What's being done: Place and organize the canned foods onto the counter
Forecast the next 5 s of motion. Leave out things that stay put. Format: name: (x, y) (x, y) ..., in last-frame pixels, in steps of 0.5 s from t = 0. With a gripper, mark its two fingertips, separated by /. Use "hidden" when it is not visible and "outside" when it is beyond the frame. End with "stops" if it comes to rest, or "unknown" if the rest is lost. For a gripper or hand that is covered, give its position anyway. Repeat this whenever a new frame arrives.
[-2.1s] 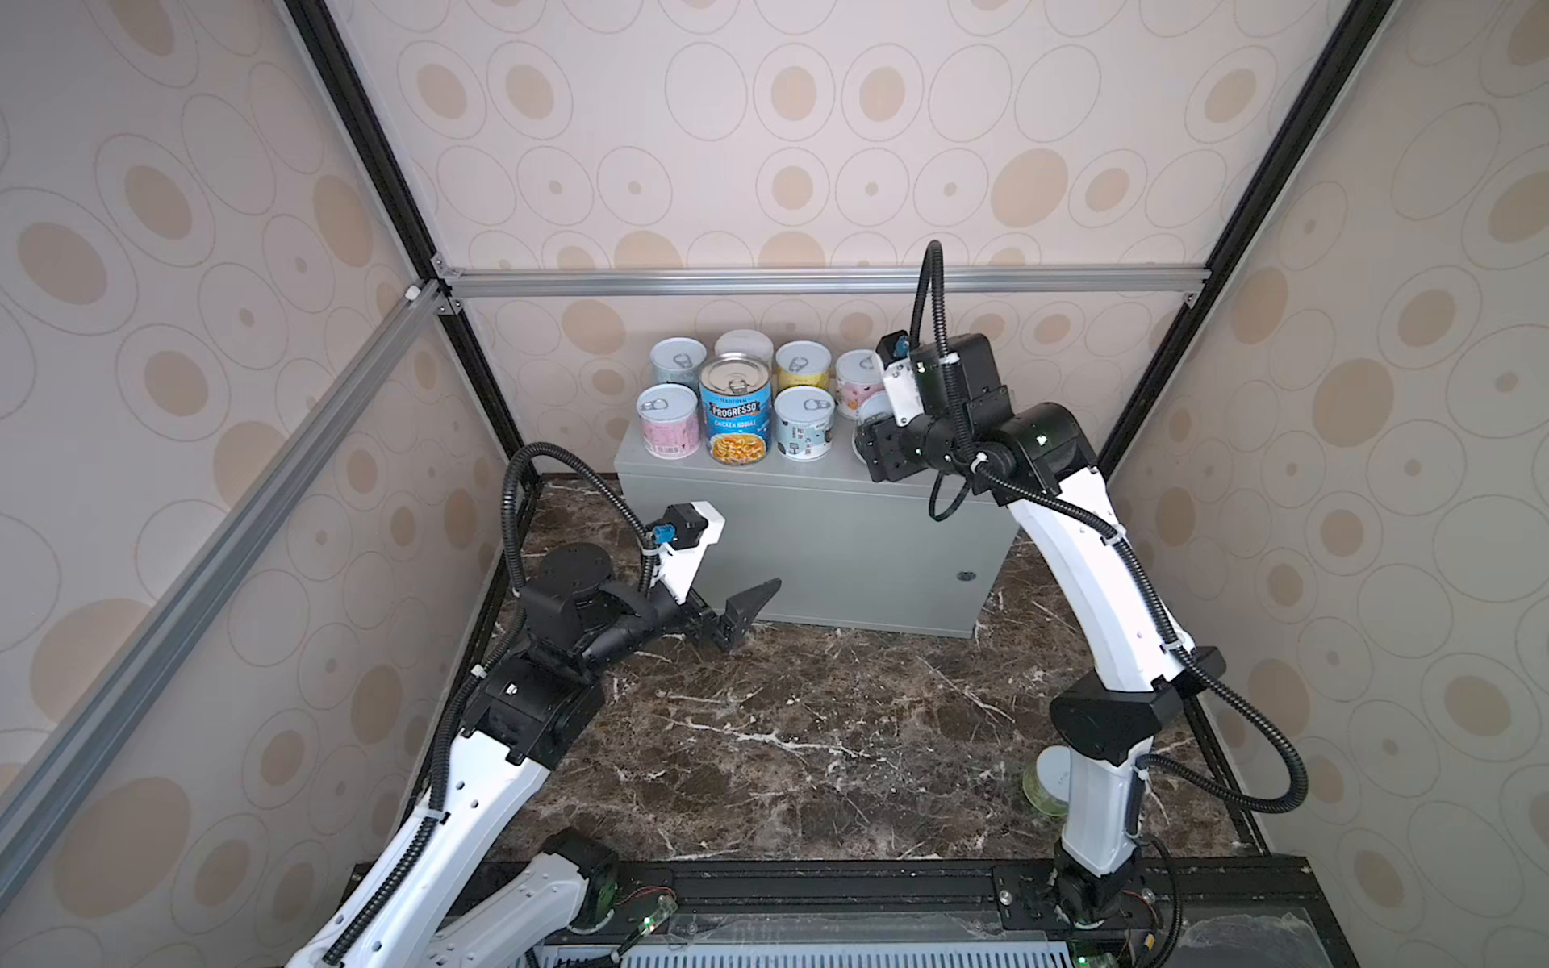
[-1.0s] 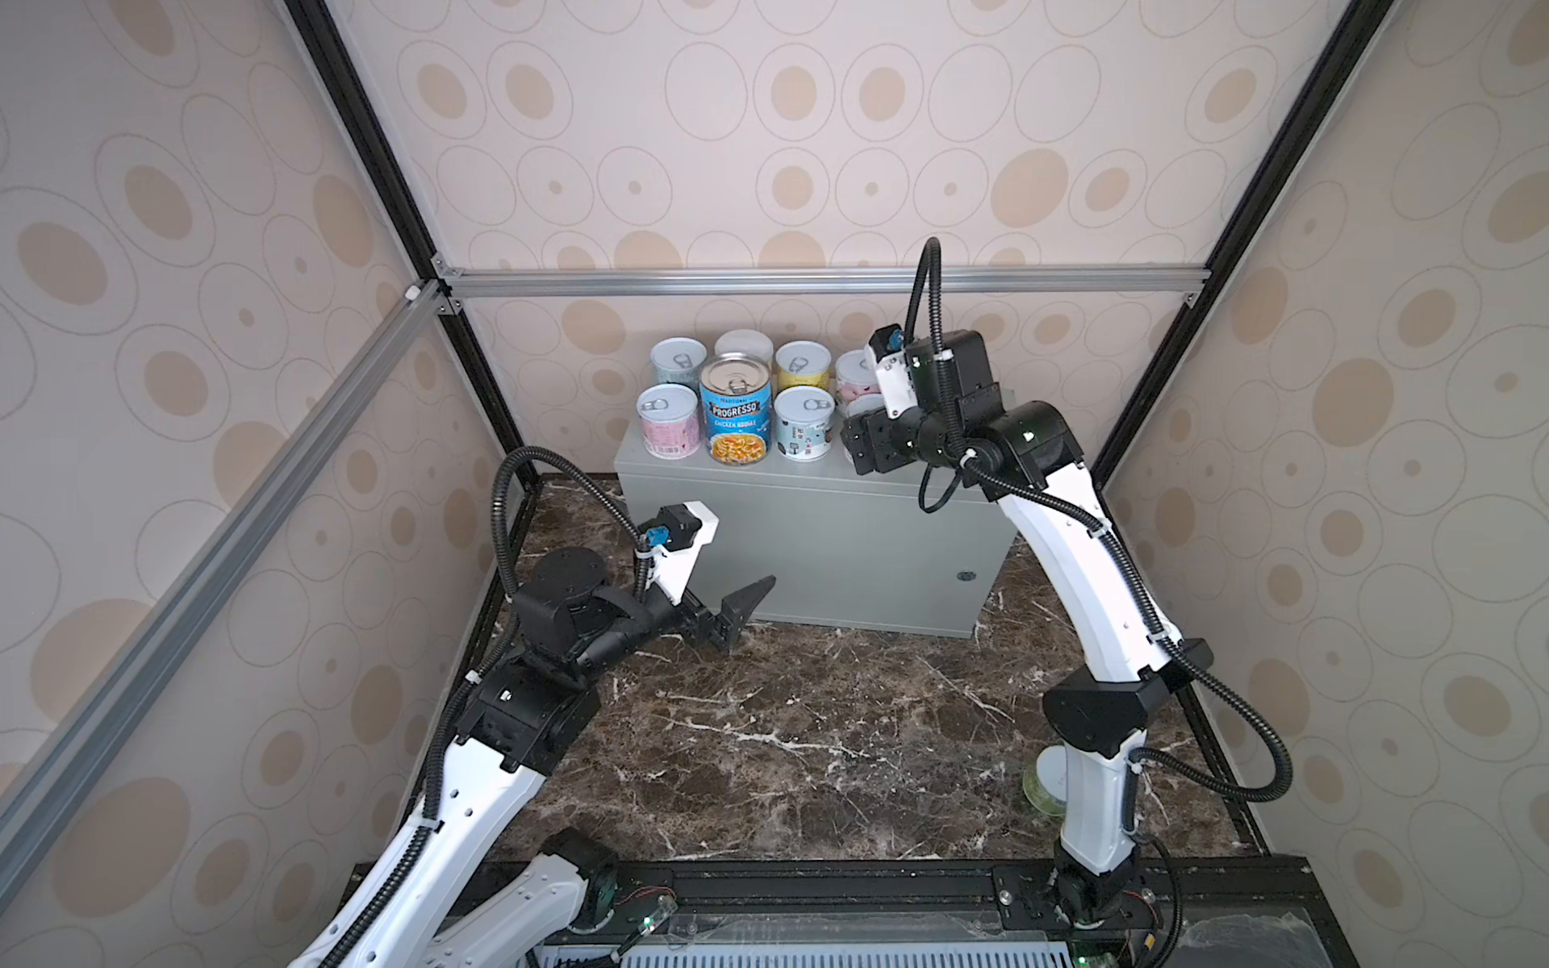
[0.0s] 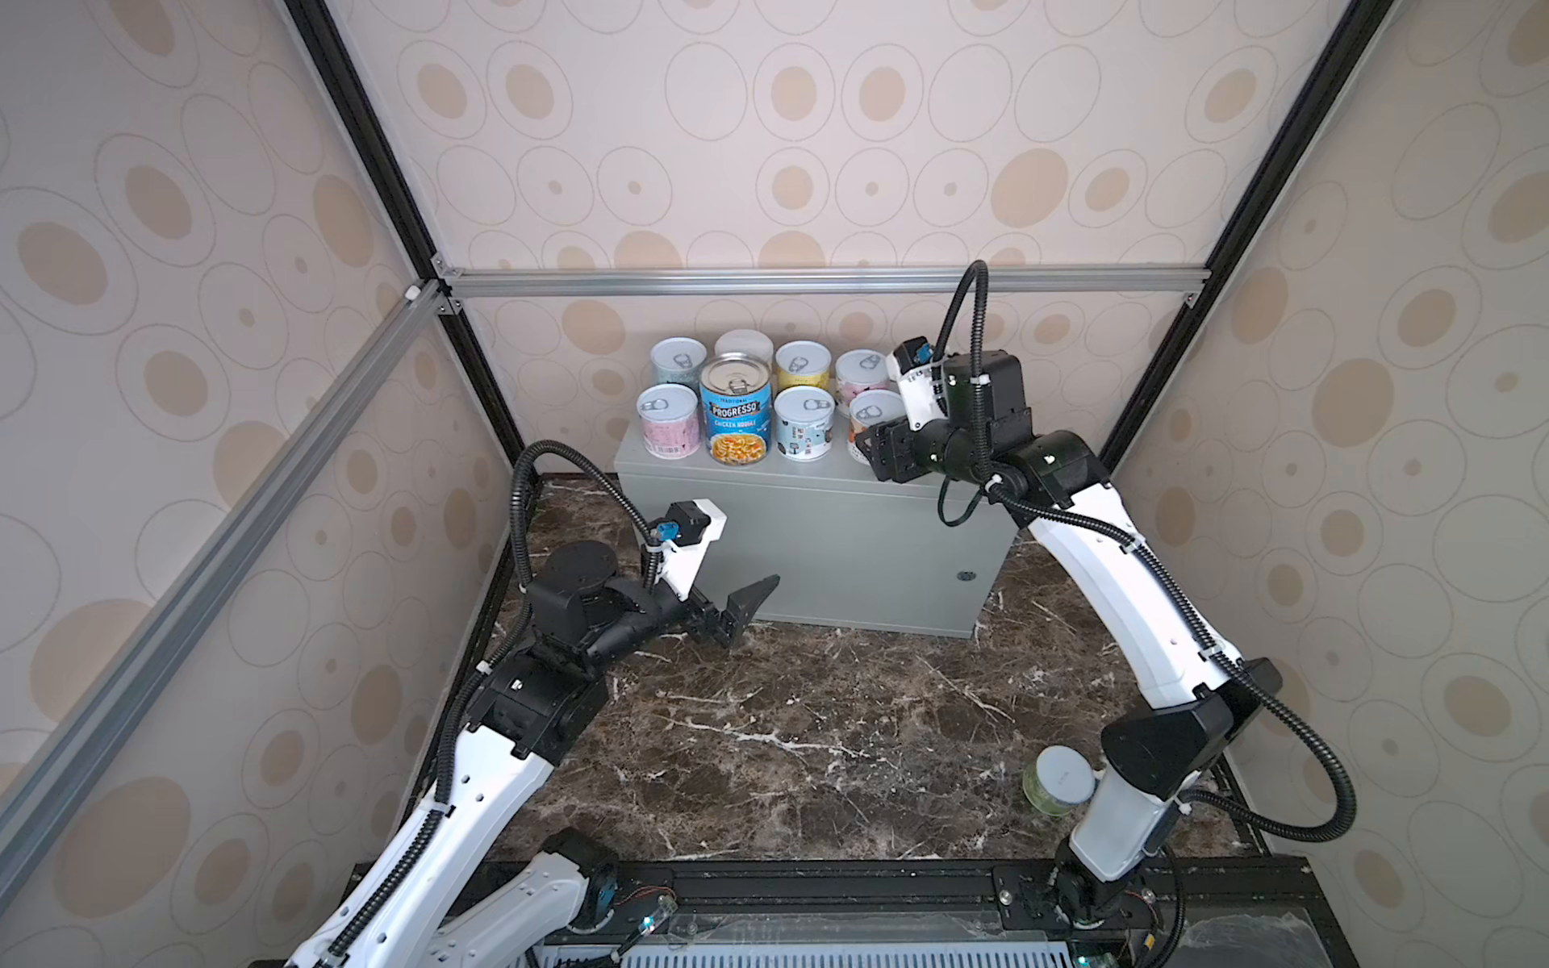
right gripper: (854, 438)/(908, 416) (847, 426)/(900, 407) (848, 429)/(901, 409) (852, 435)/(903, 413) (845, 438)/(895, 416) (847, 438)/(898, 416) (849, 440)/(900, 418) (913, 497)/(956, 474) (993, 567)/(1026, 542) (1037, 630)/(1067, 607) (1028, 679)/(1067, 667)

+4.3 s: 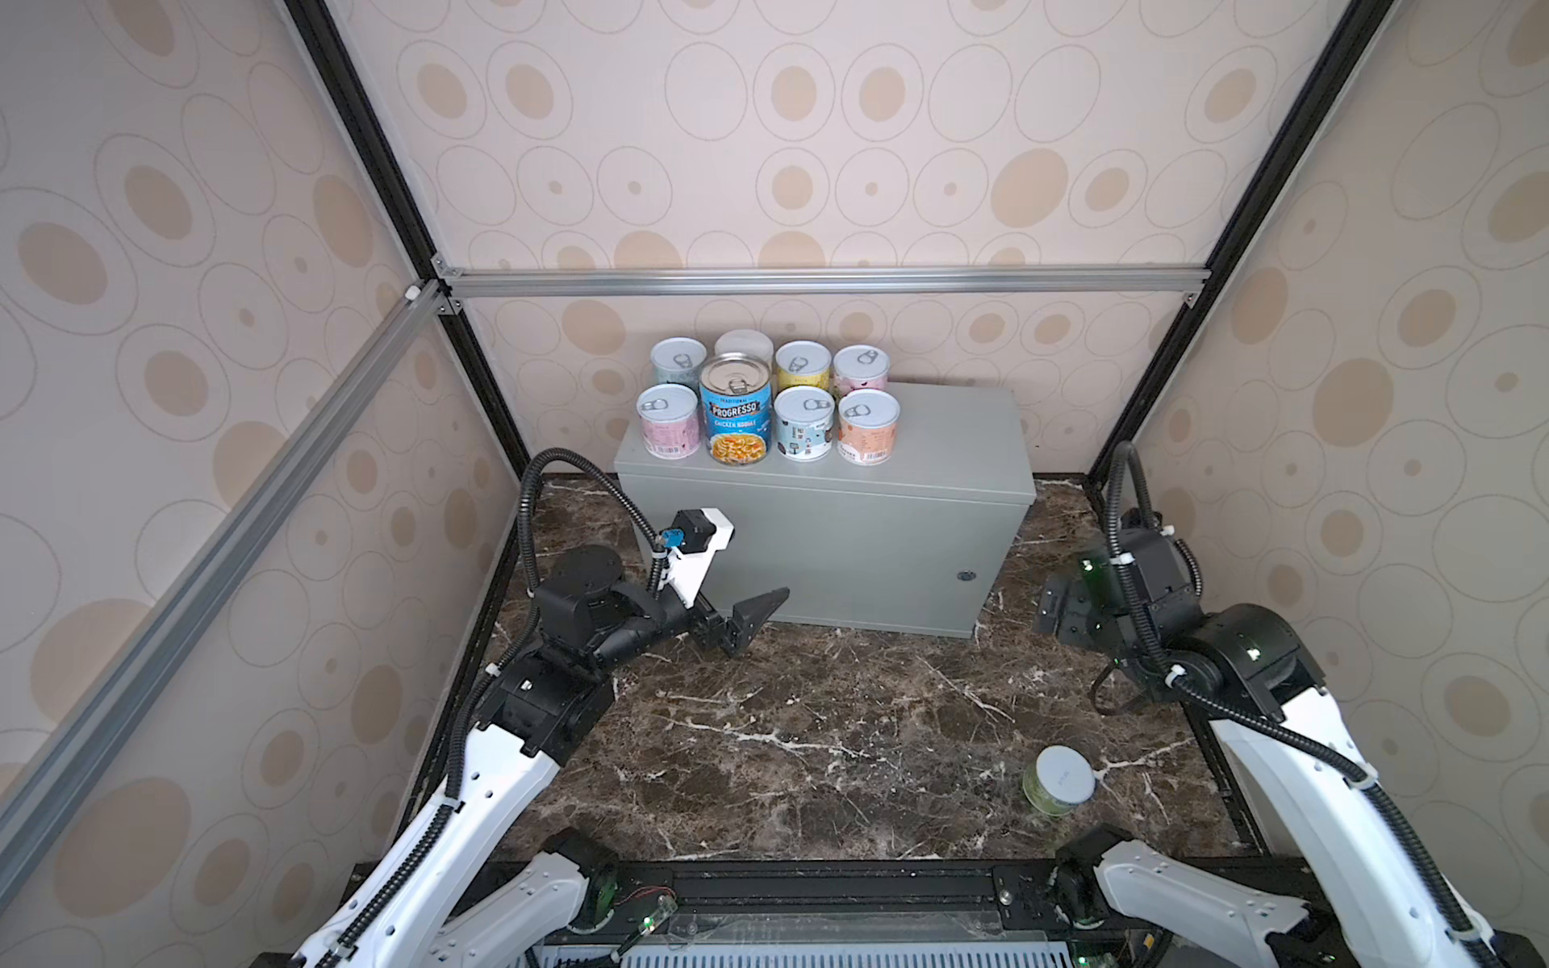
green can with white lid: (1058, 779) (1059, 780) (1060, 781) (1033, 761) (989, 728) (980, 723) (980, 724) (980, 712) (977, 613) (962, 469) (951, 431)
right gripper: (1041, 610)/(1067, 583) (1032, 659)/(1067, 643) (1023, 709)/(1067, 702) (996, 716)/(1045, 717) (957, 694)/(1007, 702) (954, 704)/(1004, 712) (955, 714)/(1007, 719) (954, 706)/(1007, 706) (951, 615)/(1002, 603) (935, 478)/(986, 457) (922, 433)/(975, 417)

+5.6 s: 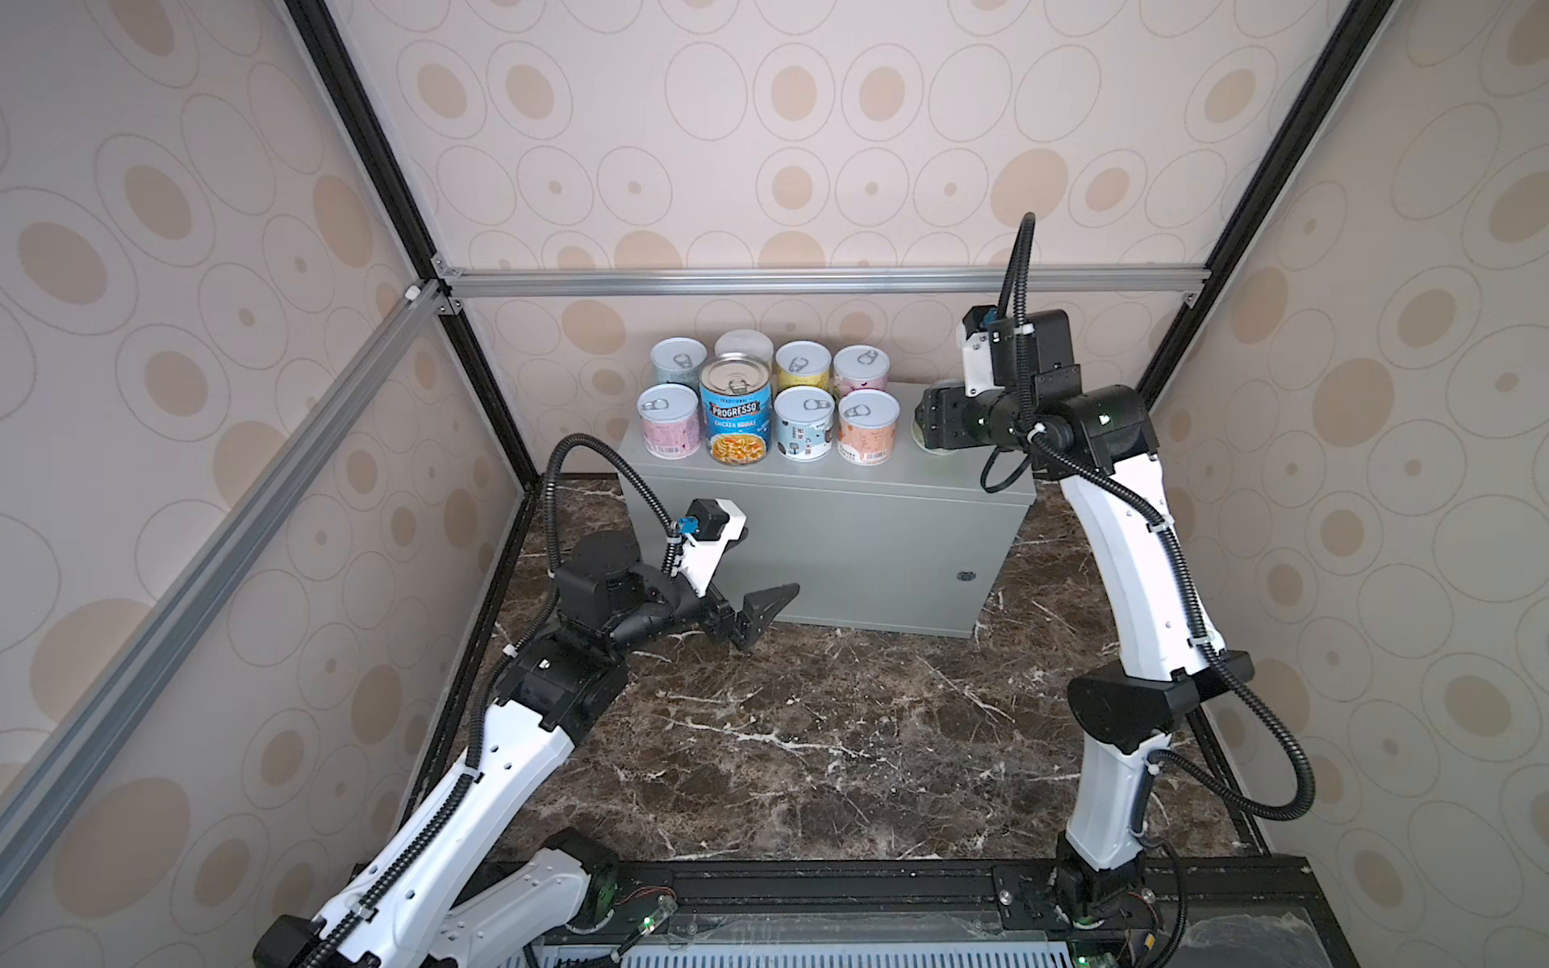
right gripper: (915, 419)/(968, 404) (910, 414)/(966, 402) (908, 414)/(963, 402) (909, 431)/(966, 416) (918, 432)/(972, 412) (906, 422)/(961, 400) (900, 420)/(956, 396) (899, 425)/(955, 401) (898, 430)/(954, 406) (911, 450)/(966, 430) (998, 499)/(1037, 494)

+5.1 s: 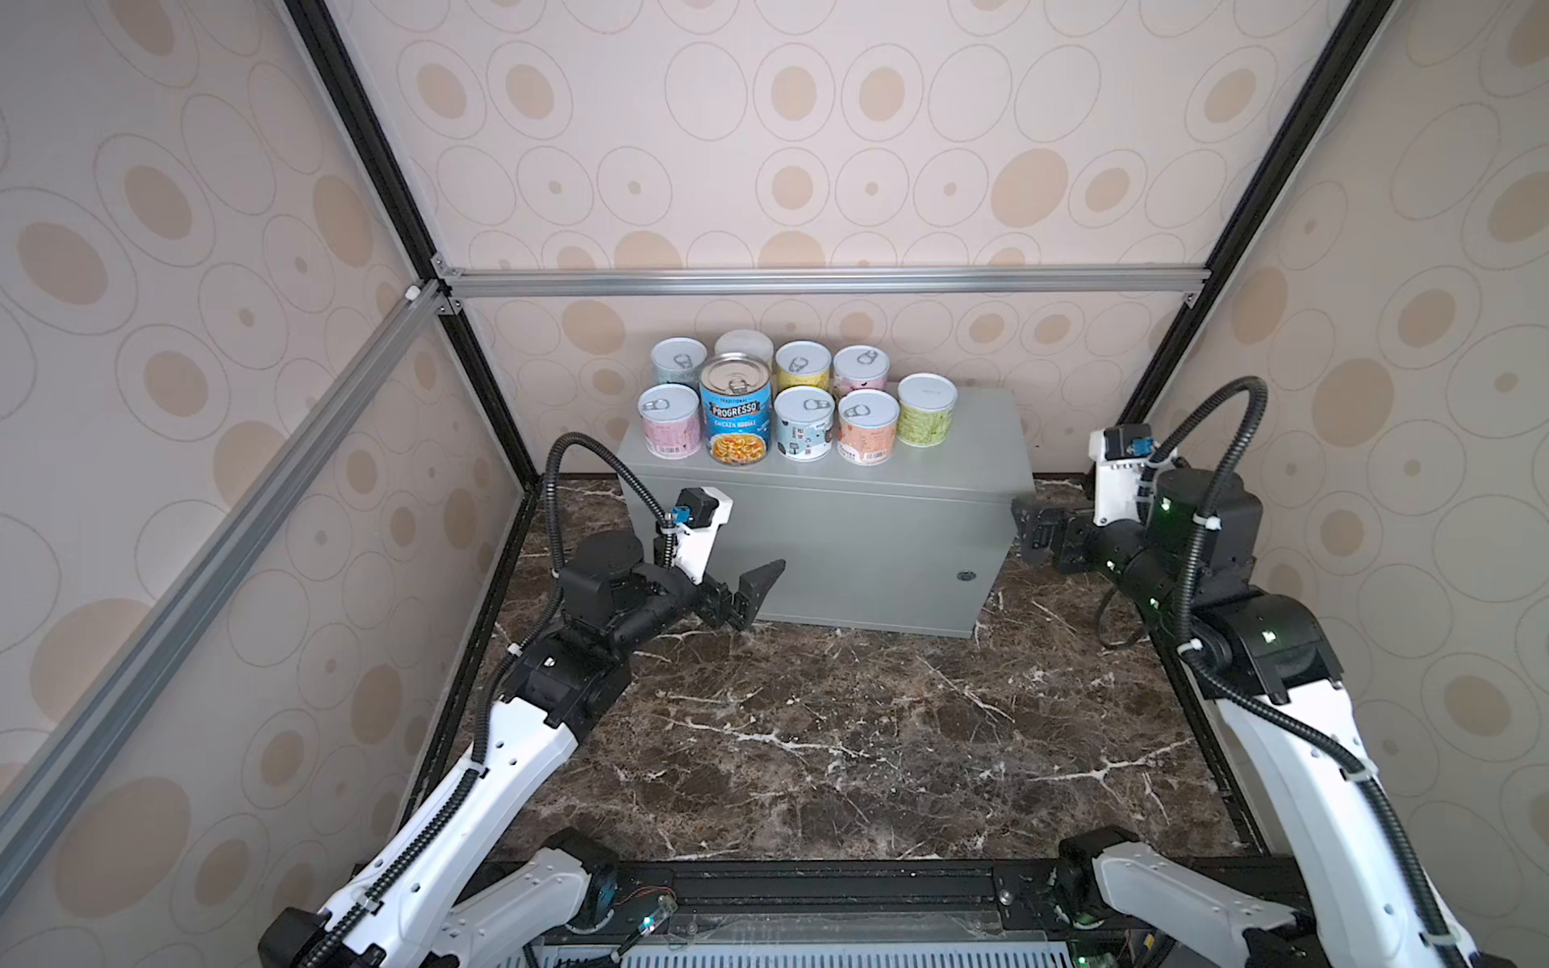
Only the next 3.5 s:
left gripper: (787, 561)/(777, 561) (690, 542)/(684, 546) (599, 567)/(598, 568) (512, 621)/(518, 614) (540, 636)/(549, 628) (535, 634)/(622, 611) (539, 634)/(639, 610) (540, 634)/(641, 610)
right gripper: (1012, 506)/(1048, 503) (1034, 594)/(1067, 576) (1030, 624)/(1069, 605) (1008, 615)/(1061, 605) (1005, 617)/(1083, 610) (989, 615)/(1080, 614) stops

